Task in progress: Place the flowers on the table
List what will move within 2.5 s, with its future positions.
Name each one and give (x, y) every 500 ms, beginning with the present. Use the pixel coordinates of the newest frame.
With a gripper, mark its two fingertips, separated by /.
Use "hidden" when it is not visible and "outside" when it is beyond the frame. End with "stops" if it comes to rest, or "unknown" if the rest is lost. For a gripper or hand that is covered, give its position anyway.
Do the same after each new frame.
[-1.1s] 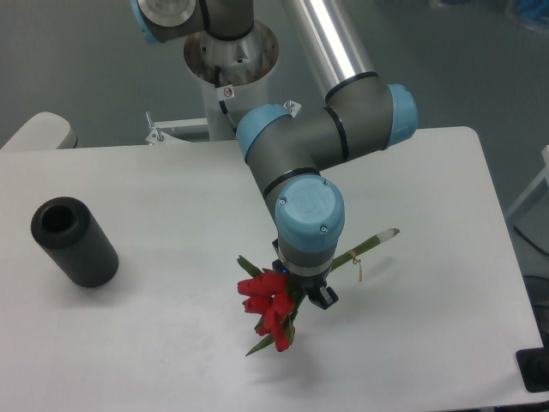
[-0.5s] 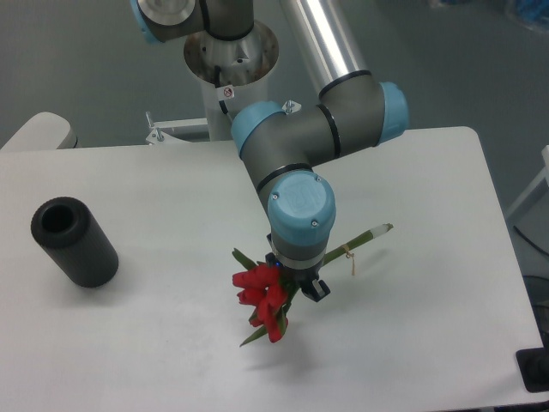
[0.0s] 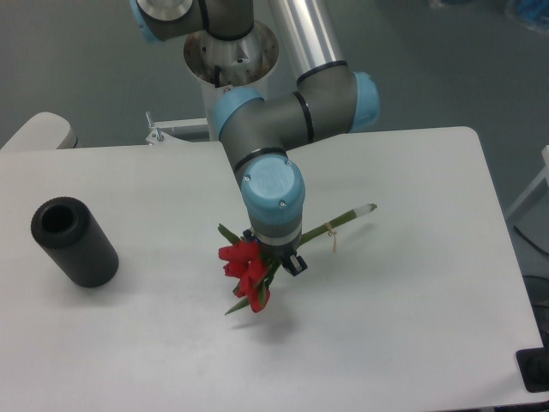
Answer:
red tulip bouquet: (279, 252) (269, 238) (261, 231) (259, 232) stops
gripper: (281, 254)/(279, 253) (269, 242)/(268, 239) (259, 240)/(253, 225) (253, 256)/(236, 216) (288, 278)/(269, 237) (332, 310)/(308, 269)

